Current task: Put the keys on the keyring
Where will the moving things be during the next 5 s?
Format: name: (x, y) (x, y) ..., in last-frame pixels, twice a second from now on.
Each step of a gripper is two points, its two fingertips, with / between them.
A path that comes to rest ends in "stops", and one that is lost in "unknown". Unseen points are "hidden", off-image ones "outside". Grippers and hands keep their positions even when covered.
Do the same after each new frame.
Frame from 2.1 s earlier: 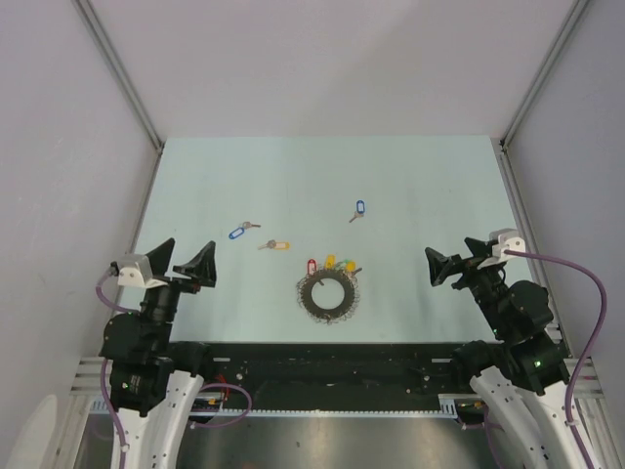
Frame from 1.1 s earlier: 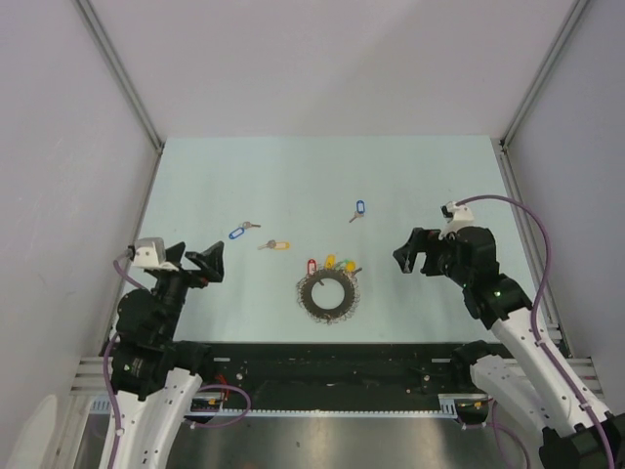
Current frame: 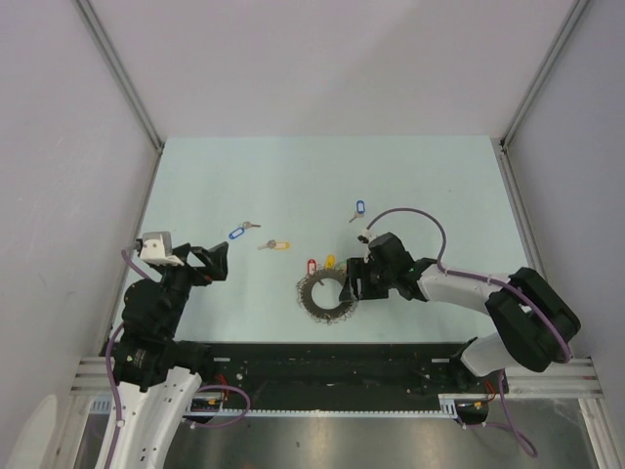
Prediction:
metal disc with keyrings: (328, 294) (316, 294) stops
robot's right gripper: (340, 298)/(358, 297) (333, 289)/(346, 284) (342, 287)/(349, 284) (339, 293)/(344, 289) (342, 281)/(347, 278) (343, 285)/(347, 283) (342, 281)/(346, 279) (341, 284)/(342, 284) (339, 289)/(340, 289) (337, 291)/(339, 290) (343, 286)/(347, 283)

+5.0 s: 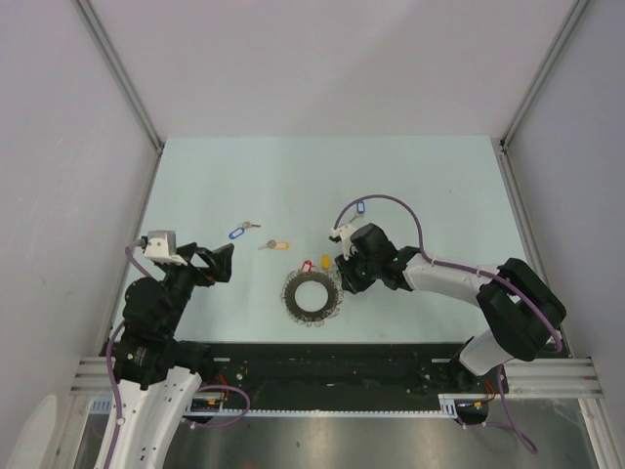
metal disc with keyrings: (311, 295) (311, 295) (310, 295) (310, 295) (309, 295) (308, 293) (311, 296) (311, 296) (311, 296) (315, 292) (340, 277)
robot's left gripper: (197, 243)/(231, 243) (197, 243)/(231, 243) (197, 243)/(231, 243) (197, 243)/(231, 243) (197, 243)/(231, 243) (197, 243)/(231, 244) (197, 243)/(231, 244) (197, 243)/(231, 244) (198, 243)/(232, 244) (199, 243)/(232, 244) (243, 233)/(270, 245)
robot's right gripper: (343, 286)/(347, 283) (344, 294)/(348, 289) (342, 295)/(346, 287) (336, 291)/(342, 282) (337, 288)/(338, 287) (336, 282)/(336, 282) (343, 294)/(348, 289) (336, 288)/(340, 282) (341, 296)/(343, 292) (340, 289)/(340, 289) (341, 258)/(341, 258)

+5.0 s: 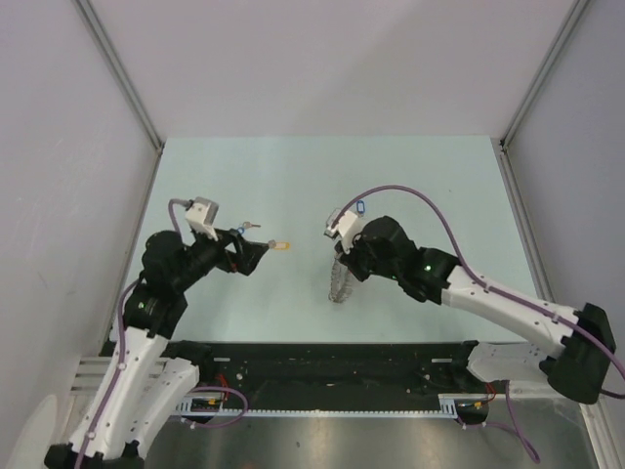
metal disc with keyrings: (341, 277) (328, 277) (332, 276) (347, 268) (337, 265) (338, 268) (335, 271) (336, 273) (342, 279) stops
robot's left gripper: (238, 234)/(267, 244) (300, 239)/(315, 265) (328, 229)/(336, 258) (332, 211)/(342, 252) (333, 234)/(338, 263) (338, 243)/(340, 253) (341, 247)/(342, 253) (343, 252)/(343, 252) stops
robot's right gripper: (340, 259)/(340, 259) (346, 262)/(346, 262) (348, 261)/(348, 261) (355, 249)/(355, 249) (347, 246)/(347, 246) (347, 248)/(347, 248) (345, 251)/(345, 251) (345, 254)/(345, 254) (350, 251)/(359, 237) (356, 246)/(364, 234) (348, 248)/(357, 235)

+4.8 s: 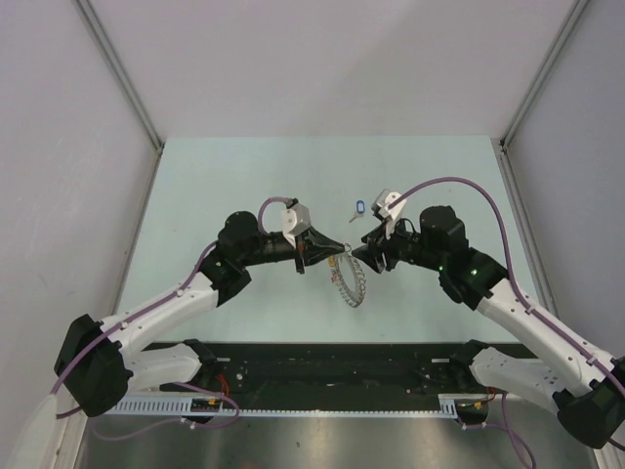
metal disc with keyrings: (348, 278) (346, 280) (343, 279) (341, 278) (341, 281) (342, 284) (339, 283) (338, 273) stops
robot's left gripper: (344, 248)/(344, 248) (345, 253)/(345, 253) (344, 254)/(344, 254) (342, 252)/(342, 252) (339, 254)/(339, 254) (338, 255)/(338, 255) (339, 257)/(339, 257) (331, 242)/(333, 246) (317, 226)/(321, 235) (331, 239)/(333, 247) (336, 246)/(337, 252)
robot's right gripper: (353, 251)/(361, 239) (350, 233)/(360, 222) (362, 235)/(371, 223) (350, 256)/(355, 242) (343, 256)/(346, 244) (341, 260)/(343, 250) (340, 259)/(342, 252) (340, 250)/(340, 250) (343, 241)/(343, 241) stops

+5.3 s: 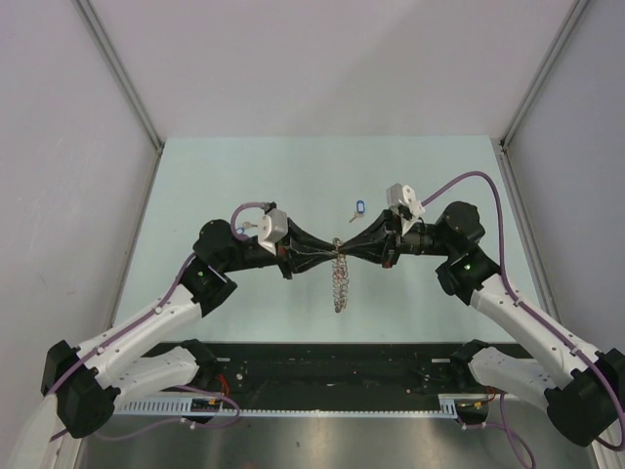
metal disc with keyrings: (340, 277) (340, 278) (339, 284) (335, 288) (332, 298) (334, 296) (329, 289) (313, 266) (283, 249) (277, 251) (278, 252)
robot's left gripper: (336, 248)/(337, 254) (337, 251)/(337, 256) (336, 257)/(336, 260) (338, 264)/(338, 265) (334, 277)/(334, 277) (333, 275)/(333, 275) (330, 266)/(330, 266) (303, 238)/(303, 238) (275, 224)/(275, 224) (267, 226)/(267, 226) (265, 227)/(265, 227)
robot's right gripper: (339, 247)/(339, 247) (338, 250)/(338, 250) (337, 257)/(337, 257) (338, 265)/(338, 265) (352, 269)/(356, 245) (354, 271)/(359, 251) (343, 270)/(348, 253) (348, 239)/(366, 226) (362, 219)/(374, 217) (361, 214)/(367, 214) (366, 215)/(366, 215)

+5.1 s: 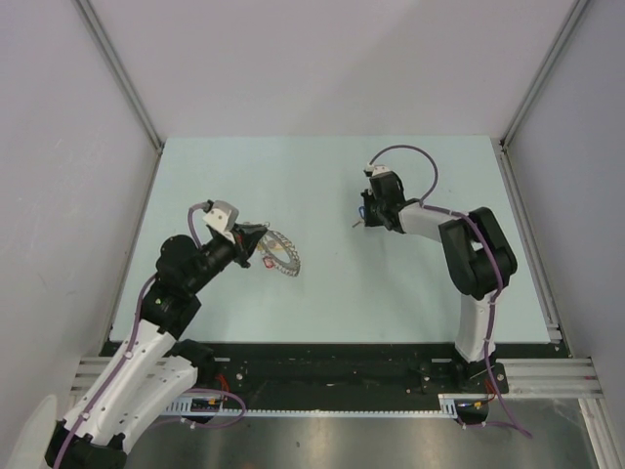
key with blue tag: (360, 216) (374, 247) (368, 268) (352, 266) stops
robot's right gripper: (368, 218)/(368, 218) (400, 239)/(400, 239) (372, 268)/(372, 268) (346, 266)/(348, 260) (358, 263)/(364, 257) (356, 269)/(362, 264) (350, 262)/(357, 257) (351, 263)/(356, 259) stops

